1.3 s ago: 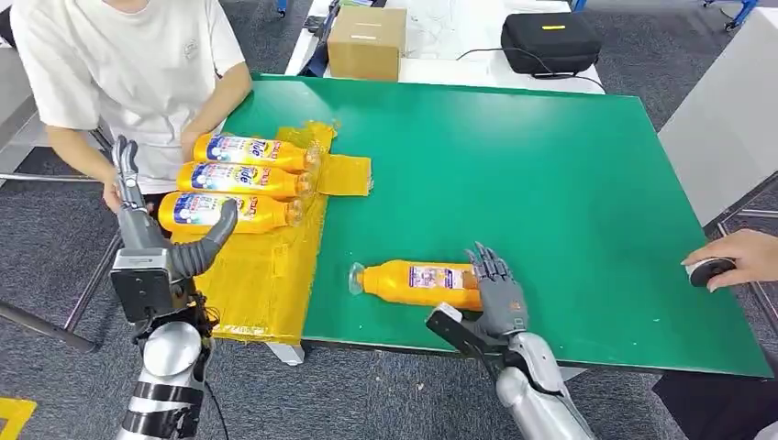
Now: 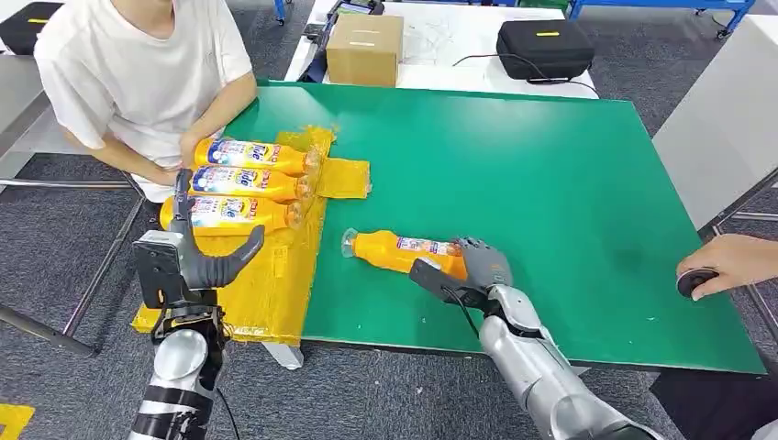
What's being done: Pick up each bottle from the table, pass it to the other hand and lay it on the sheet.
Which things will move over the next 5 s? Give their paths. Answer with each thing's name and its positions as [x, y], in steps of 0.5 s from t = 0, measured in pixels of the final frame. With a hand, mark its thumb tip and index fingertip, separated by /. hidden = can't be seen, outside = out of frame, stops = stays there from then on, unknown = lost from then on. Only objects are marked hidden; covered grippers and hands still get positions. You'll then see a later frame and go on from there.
orange detergent bottle: [411, 255] [397, 257] [389, 251] [394, 236] [358, 248] [295, 277] [303, 258] [305, 253] [283, 230] [250, 249] [229, 267]
small black and white device: [698, 282] [723, 273] [751, 269] [774, 295] hidden hidden hidden hidden [743, 329] [752, 326] [759, 323]
left robot hand: [260, 227]/[185, 171] [255, 234]/[209, 200] [253, 247]/[231, 227] [276, 280]/[258, 240] [315, 300]/[290, 246] [331, 297]/[314, 239] [334, 283]/[304, 243] [334, 282]/[289, 244] [307, 256]/[254, 216] [271, 264]/[242, 226] [248, 275]/[238, 238]
right robot hand: [447, 278]/[458, 239] [430, 293]/[442, 248] [415, 299]/[430, 250] [409, 287]/[430, 237] [385, 296]/[400, 241] [339, 320]/[345, 256] [326, 316]/[337, 254] [315, 323]/[334, 232] [349, 294]/[364, 226] [391, 286]/[397, 226] [417, 284]/[417, 227]
human hand of person in white shirt on the left: [186, 171]/[190, 182] [189, 92]/[197, 100] [193, 19]/[205, 24] [199, 0]/[217, 5] [203, 2]/[221, 8] [201, 2]/[221, 8] [201, 4]/[224, 10] [210, 11]/[232, 16] [228, 10]/[246, 18] [260, 31]/[274, 38] [282, 47]/[292, 52]
human hand of second person: [693, 297]/[677, 275] [731, 279]/[701, 275] [765, 265]/[727, 281] [776, 298]/[752, 324] [776, 349]/[763, 374] [776, 371]/[768, 402] [776, 379]/[770, 408] [776, 370]/[766, 404] [771, 338]/[724, 350] [773, 323]/[726, 336] [776, 316]/[733, 334]

